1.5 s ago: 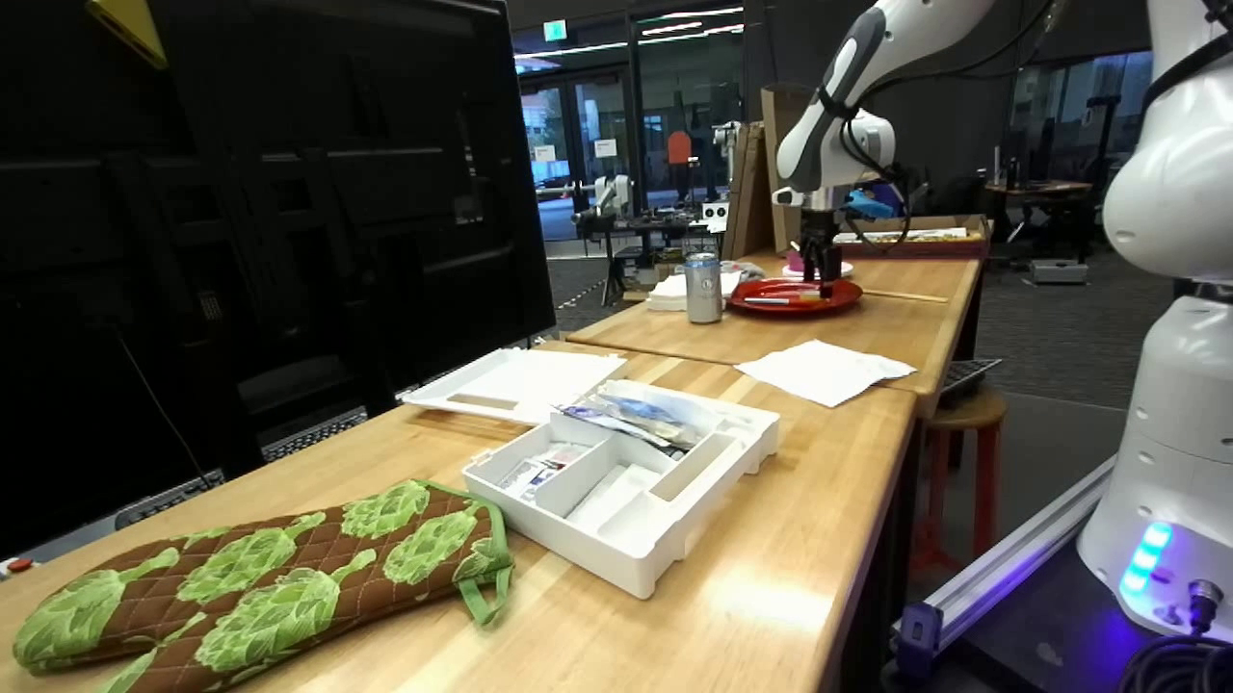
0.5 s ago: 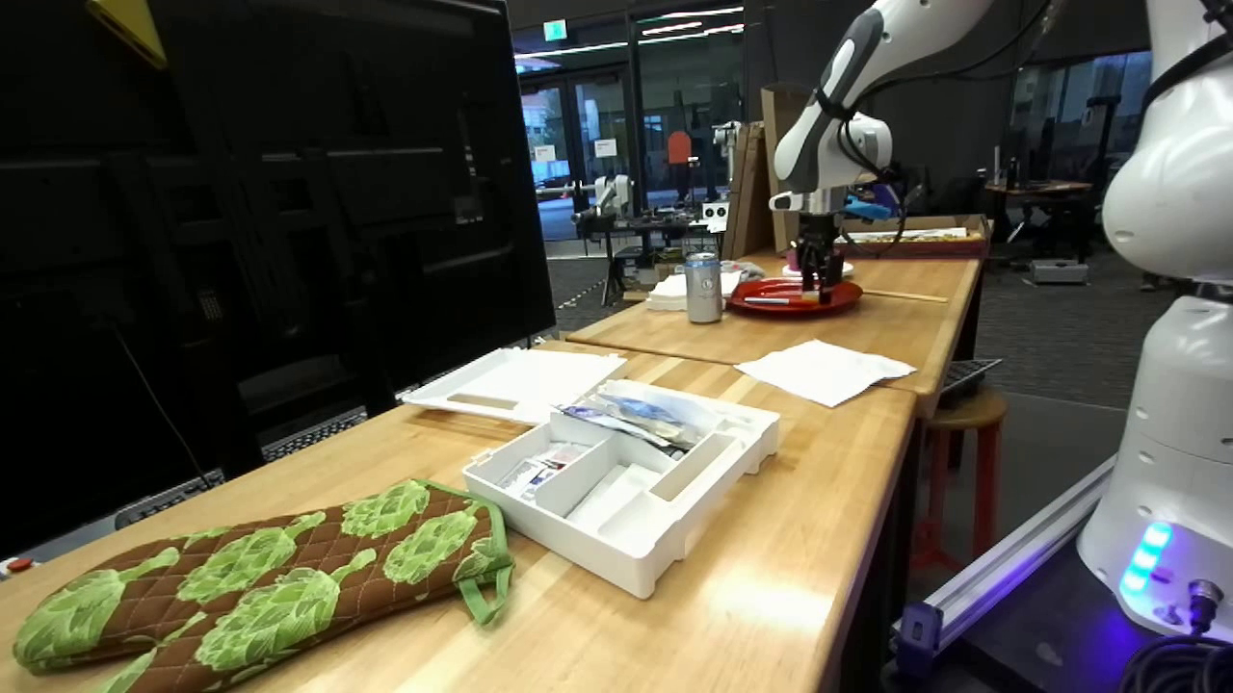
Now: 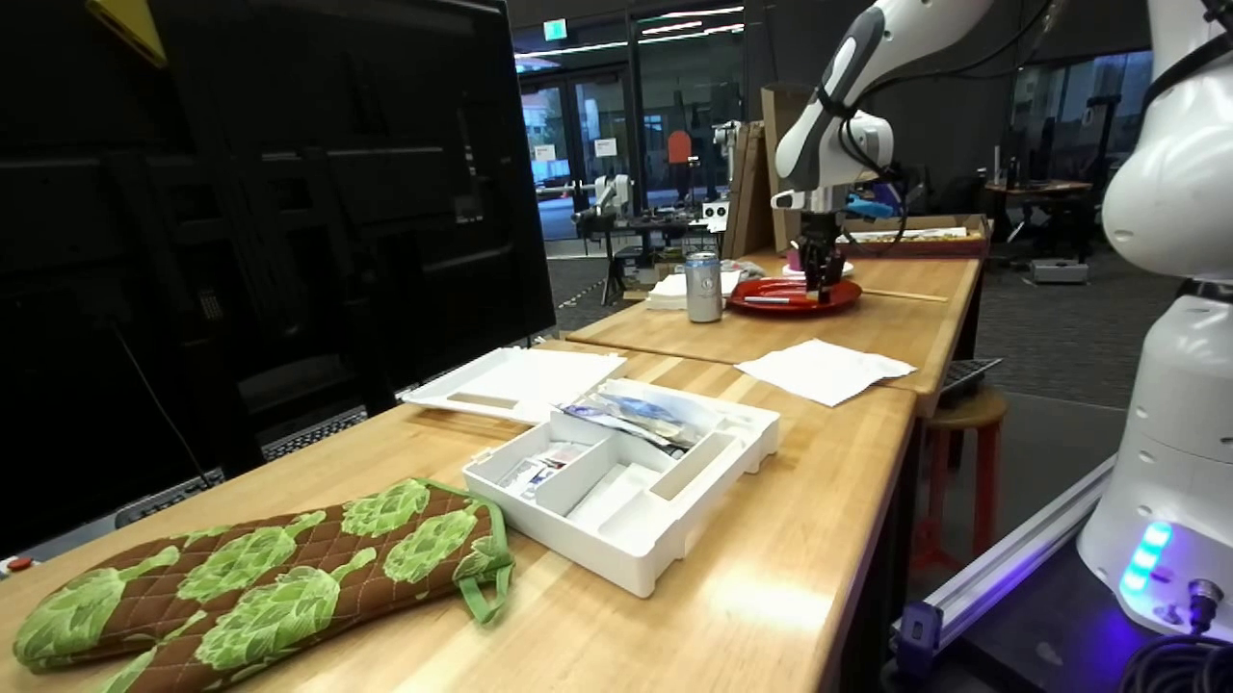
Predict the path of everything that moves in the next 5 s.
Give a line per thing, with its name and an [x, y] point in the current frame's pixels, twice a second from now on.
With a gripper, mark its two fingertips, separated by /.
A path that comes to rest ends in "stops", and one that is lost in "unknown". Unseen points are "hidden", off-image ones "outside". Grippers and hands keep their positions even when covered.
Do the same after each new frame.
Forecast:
small yellow block: [813, 296] [839, 280] [864, 264] [870, 256] [868, 259] [861, 268] [855, 278] stops
gripper: [813, 296]/[824, 303] [827, 285]/[837, 292] [859, 263]/[866, 270] [865, 257]/[871, 261] [866, 262]/[869, 265] [860, 268]/[861, 271] [854, 270]/[857, 275] [849, 258]/[854, 265] [832, 241]/[845, 253] [799, 255]/[816, 272] [791, 258]/[810, 276]

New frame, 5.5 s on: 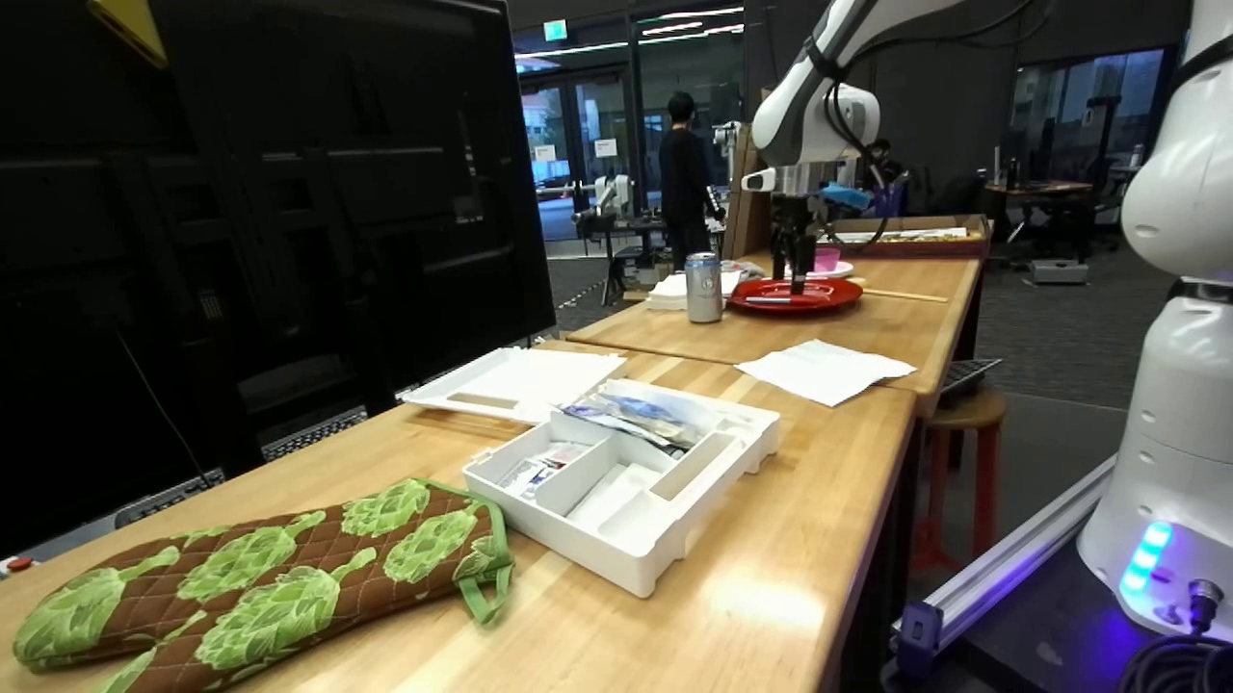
gripper: [779, 281]/[797, 294] [775, 293]/[783, 304] [771, 296]/[763, 299] [773, 297]/[764, 299] [780, 289]/[766, 295] [796, 285]/[786, 298] [798, 277]/[791, 290] [792, 275]/[784, 286] [776, 291]/[766, 300] stops

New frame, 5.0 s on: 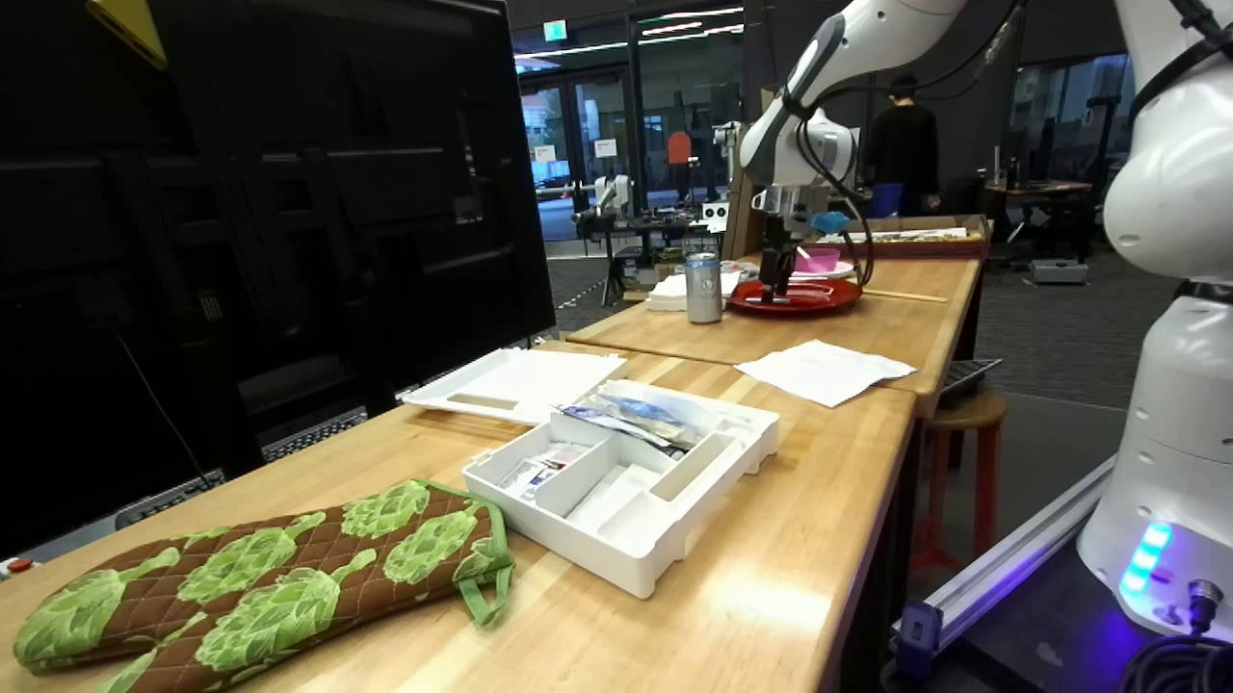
red-handled knife: [786, 302] [784, 302] [782, 302] [787, 301] [806, 292] [835, 268] [851, 264] [859, 268] [870, 270] [879, 273] [878, 278]
gripper: [780, 296]/[768, 304] [772, 300]/[762, 307] [768, 302]/[765, 304] [769, 302]/[767, 303] [791, 291]/[789, 292] [821, 266]/[819, 267] [840, 265]/[838, 266] [848, 269]/[844, 269] [862, 269]/[859, 270] [872, 272]/[869, 273] [872, 275]/[866, 276]

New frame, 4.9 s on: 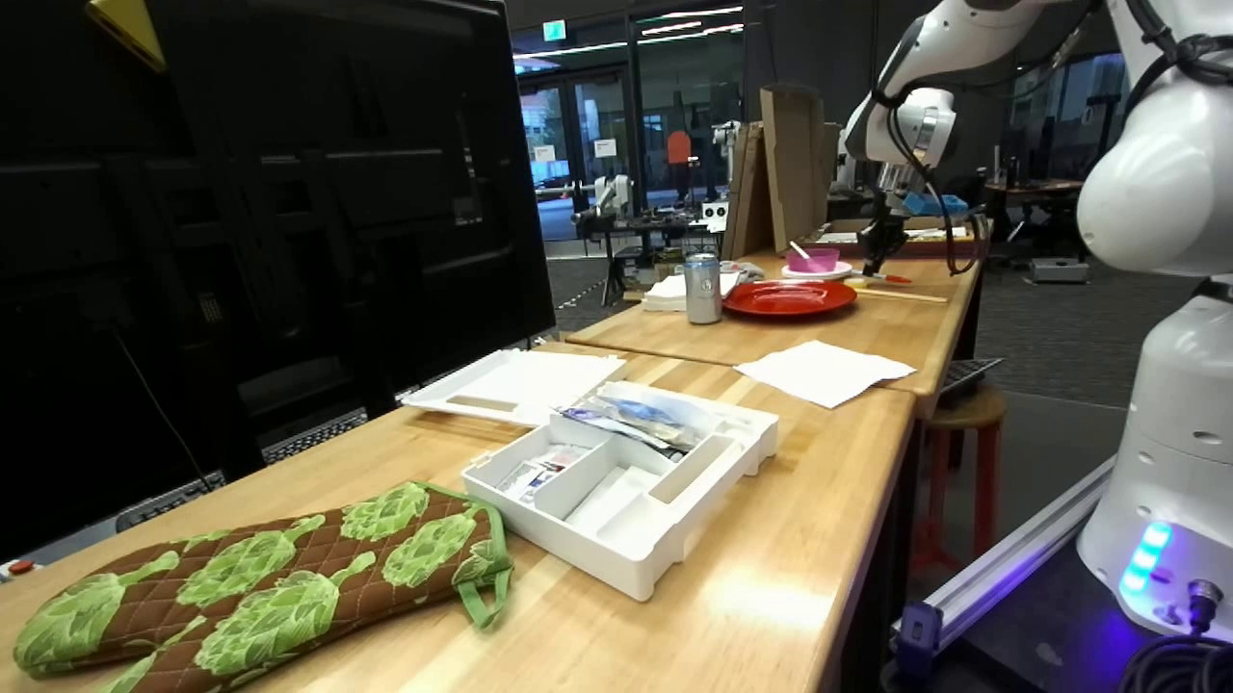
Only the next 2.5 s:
gripper: [872, 275]/[867, 276] [874, 272]/[855, 273] [866, 251]/[840, 256] [830, 246]/[816, 261] [812, 247]/[804, 268] [813, 249]/[805, 269]

